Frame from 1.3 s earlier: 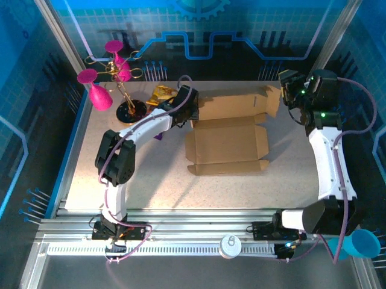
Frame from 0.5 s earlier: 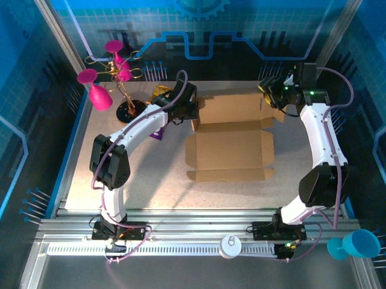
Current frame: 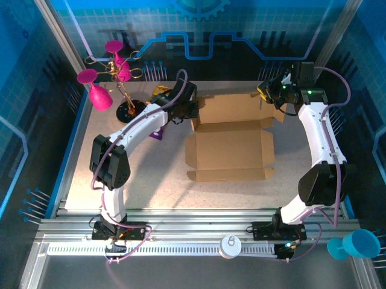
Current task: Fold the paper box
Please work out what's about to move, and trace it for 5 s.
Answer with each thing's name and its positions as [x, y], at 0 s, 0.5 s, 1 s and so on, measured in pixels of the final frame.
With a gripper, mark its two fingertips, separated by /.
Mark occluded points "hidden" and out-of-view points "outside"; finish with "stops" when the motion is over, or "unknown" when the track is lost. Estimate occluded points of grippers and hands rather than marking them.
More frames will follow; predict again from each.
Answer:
brown cardboard box: [232, 136] [233, 132] [233, 129] [233, 125] [233, 125] [232, 125] [231, 121] [229, 119] [228, 119] [228, 120] [225, 121]
robot's left gripper: [192, 112]/[193, 112] [193, 106]/[194, 106] [192, 103]/[193, 103] [191, 104]/[192, 104] [192, 103]/[192, 103] [190, 104]/[191, 104] [188, 103]/[189, 103] [185, 101]/[186, 101] [185, 103]/[186, 102] [186, 103]/[187, 103] [183, 102]/[183, 102]
robot's right gripper: [258, 89]/[260, 92] [273, 99]/[278, 108] [269, 113]/[275, 120] [270, 111]/[275, 116] [261, 105]/[268, 111] [251, 106]/[258, 111] [257, 93]/[266, 98] [295, 73]/[300, 77] [279, 75]/[282, 78] [272, 76]/[278, 79] [267, 78]/[269, 80]

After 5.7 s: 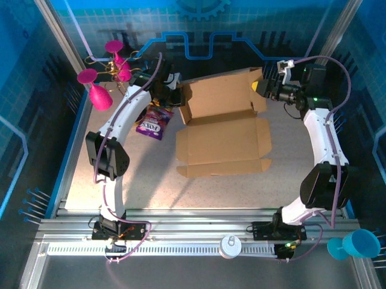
brown cardboard box: [223, 123] [222, 124] [221, 124] [221, 125] [224, 124] [226, 122] [226, 120] [221, 125] [220, 135] [221, 141] [221, 143]
robot's left gripper: [183, 105]/[184, 105] [182, 105]/[183, 105] [181, 105]/[182, 105] [182, 106]/[183, 106] [183, 106]/[184, 106] [184, 105]/[185, 105] [185, 105]/[186, 105] [181, 106]/[182, 106] [183, 121]/[184, 121] [184, 127]/[188, 126] [184, 132]/[192, 130]
robot's right gripper: [253, 86]/[258, 87] [246, 89]/[254, 89] [245, 92]/[253, 91] [245, 93]/[255, 90] [251, 89]/[256, 88] [255, 86]/[256, 86] [257, 85]/[258, 85] [251, 90]/[252, 90] [247, 103]/[248, 103] [245, 107]/[246, 106] [244, 110]/[244, 109]

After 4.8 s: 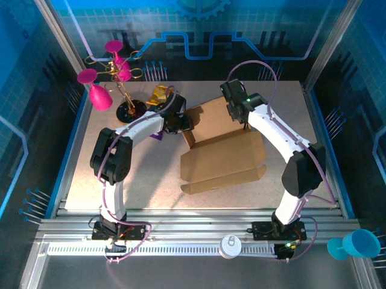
robot's left gripper: [185, 130]/[191, 128] [183, 130]/[193, 127] [181, 134]/[191, 131] [182, 136]/[191, 132] [184, 139]/[189, 137] [187, 137]/[188, 137] [185, 136]/[186, 136] stops
robot's right gripper: [244, 108]/[245, 108] [245, 110]/[245, 110] [245, 111]/[246, 111] [246, 113]/[247, 113] [245, 114]/[246, 114] [246, 114]/[246, 114] [246, 116]/[247, 116] [242, 121]/[251, 118] [242, 133]/[249, 131] [243, 131]/[249, 130] [242, 130]/[247, 129]

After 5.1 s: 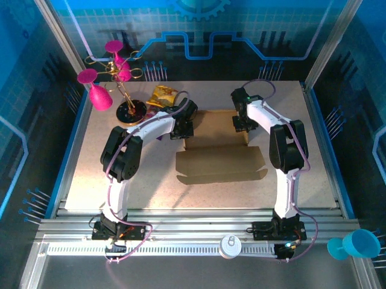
brown cardboard box: [219, 146] [219, 146] [219, 144] [220, 143] [220, 141] [221, 141] [222, 142] [222, 141] [222, 141] [221, 135] [221, 125]
robot's left gripper: [183, 136]/[184, 136] [183, 135]/[184, 135] [183, 135]/[184, 135] [183, 134]/[184, 134] [182, 134]/[187, 133] [182, 132]/[193, 129] [182, 140]/[189, 138] [184, 145]/[188, 143] [187, 145]/[187, 145] [187, 147]/[187, 146] [191, 146]/[192, 146]
robot's right gripper: [241, 130]/[248, 129] [243, 133]/[251, 133] [241, 130]/[247, 130] [245, 134]/[246, 134] [246, 130]/[248, 130] [249, 129]/[250, 129] [247, 132]/[248, 132] [246, 132]/[248, 132] [246, 133]/[247, 133] [248, 95]/[266, 97] [261, 121]/[275, 130]

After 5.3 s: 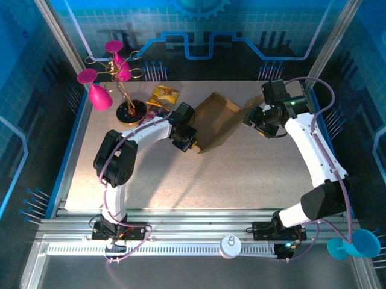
brown cardboard box: [221, 122] [224, 122] [227, 123] [233, 121] [218, 121] [211, 125] [210, 128] [210, 131] [210, 135] [214, 137] [218, 138]
robot's left gripper: [194, 146]/[194, 146] [195, 145]/[195, 145] [198, 146]/[200, 144] [198, 140]/[205, 129] [177, 103]/[179, 92] [167, 96]/[166, 87] [173, 102]/[174, 92] [184, 112]/[186, 103] [179, 114]/[179, 112] [181, 116]/[181, 115] [183, 121]/[183, 121]
robot's right gripper: [247, 124]/[259, 131] [245, 120]/[256, 127] [252, 120]/[252, 120] [262, 110]/[262, 110] [238, 100]/[238, 100] [227, 99]/[227, 99] [228, 103]/[228, 103] [226, 105]/[226, 105] [221, 111]/[221, 111] [217, 118]/[224, 109] [277, 88]/[291, 94]

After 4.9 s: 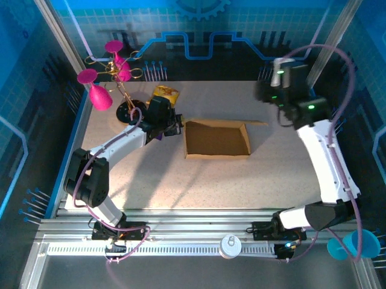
brown cardboard box: [218, 137] [220, 141] [220, 142] [219, 142] [218, 139] [219, 134] [220, 131] [222, 128] [227, 118] stops
robot's left gripper: [183, 121]/[183, 120] [186, 122]/[186, 122] [186, 122]/[186, 122] [186, 122]/[186, 121] [186, 120]/[186, 120] [188, 109]/[188, 109] [190, 111]/[190, 110] [192, 121]/[191, 108] [178, 117]/[179, 101] [183, 106]/[187, 95] [189, 110]/[194, 99]
robot's right gripper: [259, 87]/[277, 88] [268, 114]/[273, 122] [256, 122]/[262, 132] [253, 127]/[257, 136] [252, 127]/[255, 134] [254, 118]/[256, 125] [253, 125]/[254, 129] [252, 123]/[253, 124] [260, 111]/[260, 111] stops

